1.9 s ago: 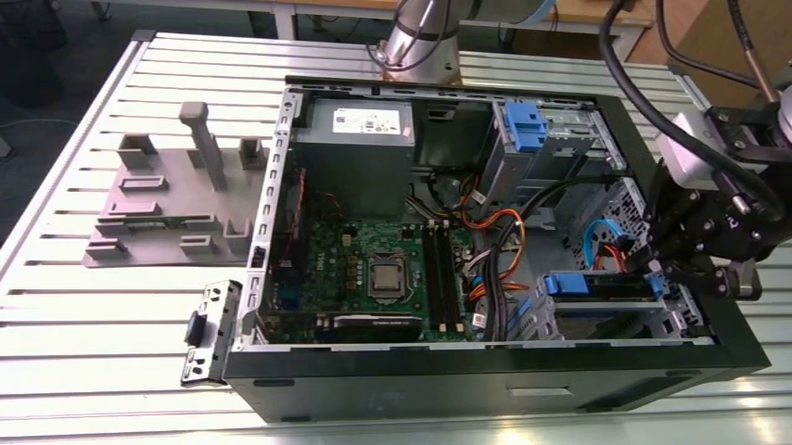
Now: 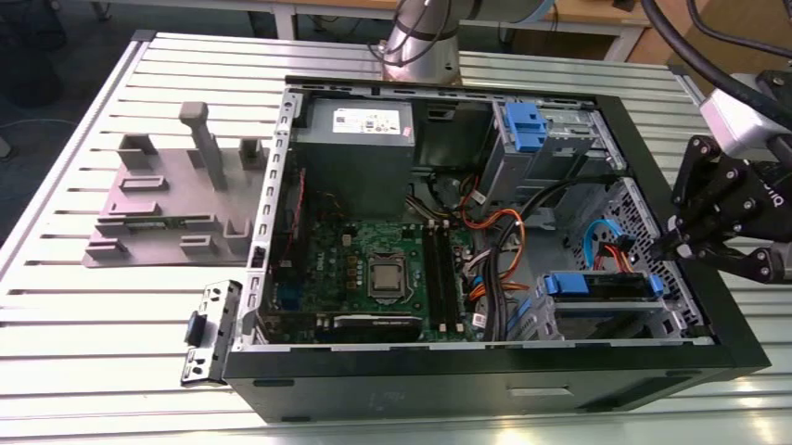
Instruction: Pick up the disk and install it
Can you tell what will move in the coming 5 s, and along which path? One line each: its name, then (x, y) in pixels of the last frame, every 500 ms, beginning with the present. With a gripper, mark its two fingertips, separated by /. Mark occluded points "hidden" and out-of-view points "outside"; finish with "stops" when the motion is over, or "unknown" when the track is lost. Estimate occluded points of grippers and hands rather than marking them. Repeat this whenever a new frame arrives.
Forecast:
black two-finger gripper: (648, 248)/(652, 255) (648, 248)/(652, 255) (648, 247)/(653, 256) (648, 243)/(655, 260) (647, 239)/(657, 264) (645, 235)/(656, 266) (636, 235)/(647, 266) (627, 234)/(638, 265) (624, 228)/(635, 258) (621, 222)/(632, 252) (622, 220)/(633, 250)

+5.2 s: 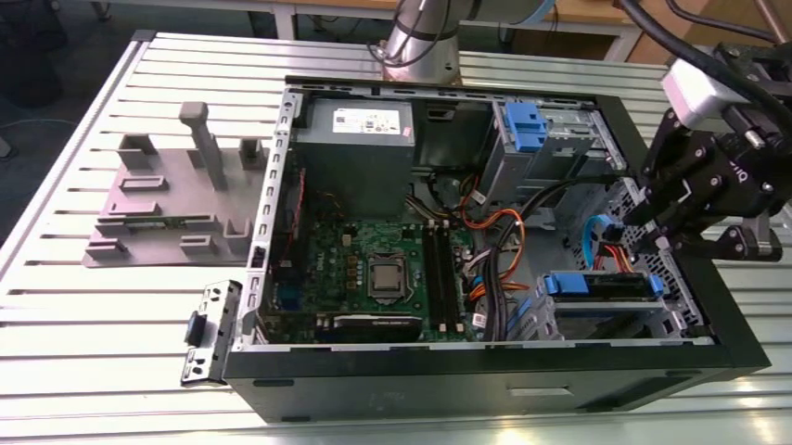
black two-finger gripper: (622, 219)/(634, 248) (626, 214)/(637, 244) (626, 214)/(637, 244) (622, 218)/(634, 247) (619, 221)/(630, 250) (616, 224)/(626, 253) (613, 227)/(622, 256) (613, 231)/(621, 252) (614, 235)/(619, 250) stops

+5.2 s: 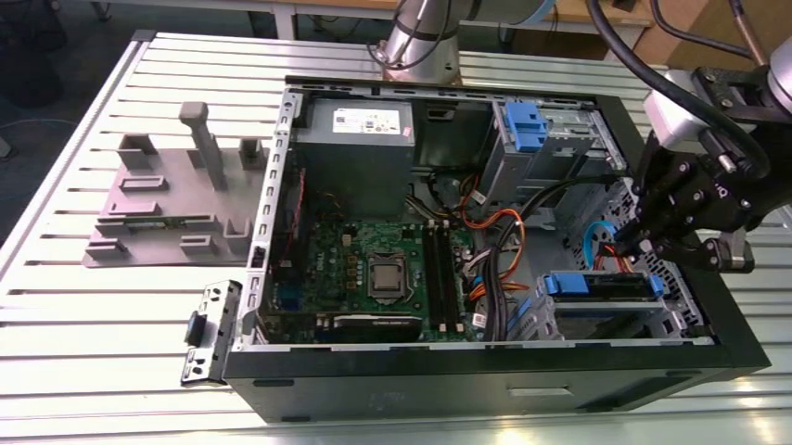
black two-finger gripper: (615, 239)/(619, 248) (616, 247)/(619, 257) (616, 254)/(619, 264) (613, 255)/(616, 265) (609, 256)/(613, 266) (606, 257)/(610, 267) stops

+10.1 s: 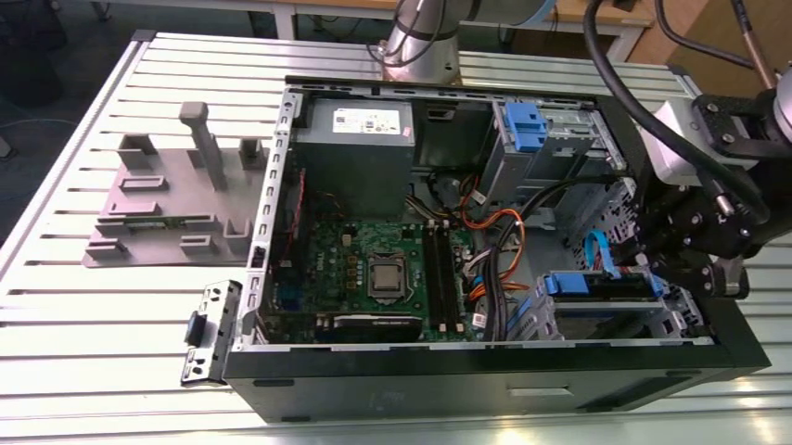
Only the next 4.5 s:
black two-finger gripper: (613, 250)/(616, 257) (610, 253)/(614, 261) (608, 257)/(611, 265) (605, 261)/(609, 268) (603, 265)/(606, 272) (602, 266)/(606, 274) (601, 268)/(605, 276) (609, 265)/(613, 273) (617, 262)/(621, 270) (625, 259)/(629, 267)

